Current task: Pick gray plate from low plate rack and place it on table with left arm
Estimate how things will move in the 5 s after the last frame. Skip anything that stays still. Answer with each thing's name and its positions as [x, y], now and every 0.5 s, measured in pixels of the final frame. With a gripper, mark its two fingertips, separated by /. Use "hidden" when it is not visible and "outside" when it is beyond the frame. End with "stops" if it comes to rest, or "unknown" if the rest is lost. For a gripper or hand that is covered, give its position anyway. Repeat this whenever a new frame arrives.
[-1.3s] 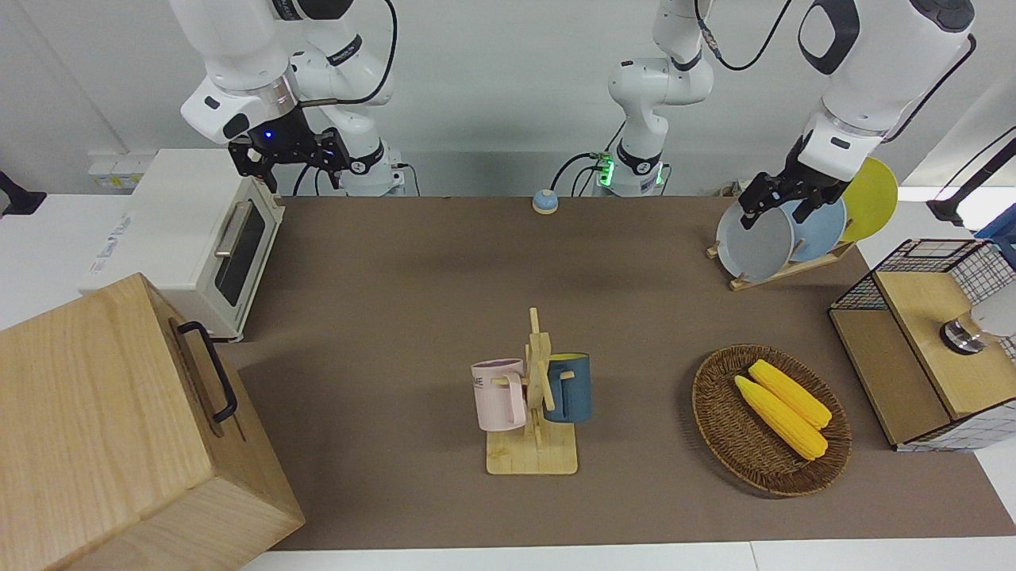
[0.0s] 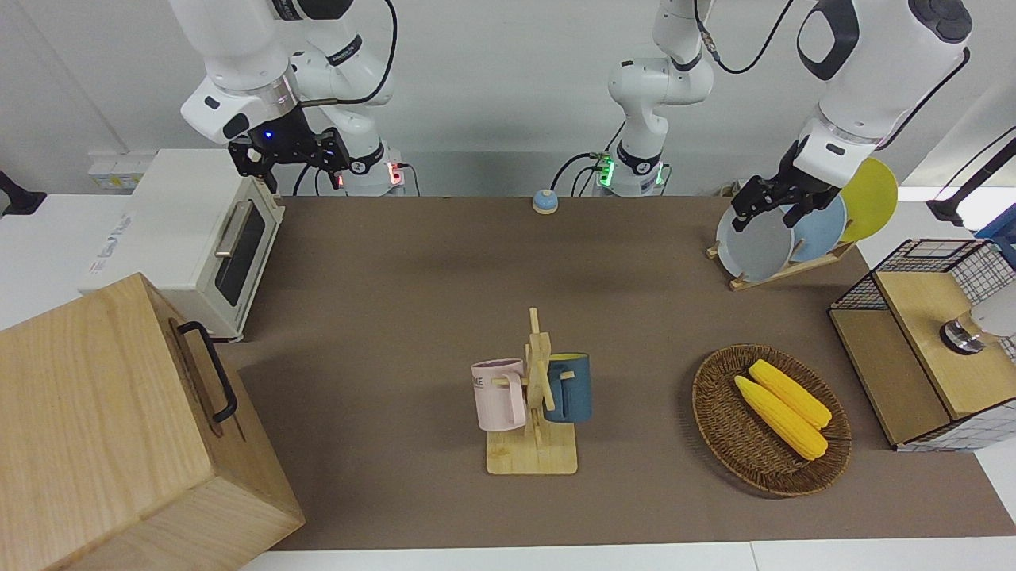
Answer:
robot's left gripper: [739, 228]/[785, 224] [736, 215]/[783, 211] [721, 190]/[764, 186] [715, 187]/[757, 183] [745, 186]/[787, 177] [770, 197]/[811, 190] [762, 216]/[802, 210] [766, 219]/[802, 212] [775, 224]/[783, 222] [778, 222]/[783, 221] [794, 199]/[799, 198]

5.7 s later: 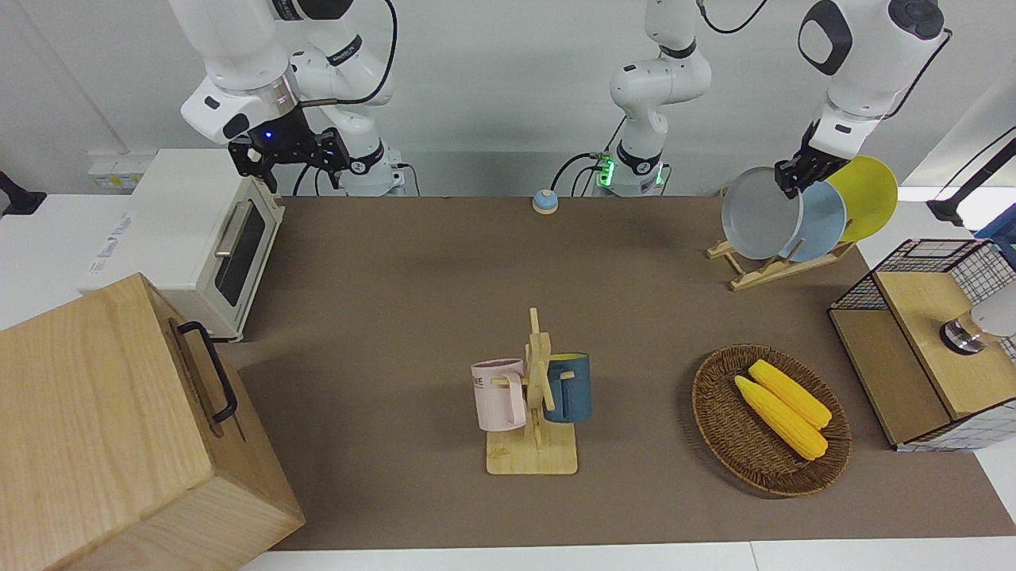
gray plate: [762, 213] [717, 218] [671, 224] [657, 233] [652, 242] [650, 251] [648, 260] [645, 268] stops
robot's left gripper: [764, 202]/[770, 201] [716, 212]/[721, 212] [689, 218]/[694, 220] [681, 241]/[685, 243] [673, 250]/[677, 252] [674, 252]/[680, 256] [670, 250]/[688, 259] [671, 250]/[694, 261] [696, 248]/[726, 257] [735, 231]/[776, 235] [754, 201]/[803, 205]

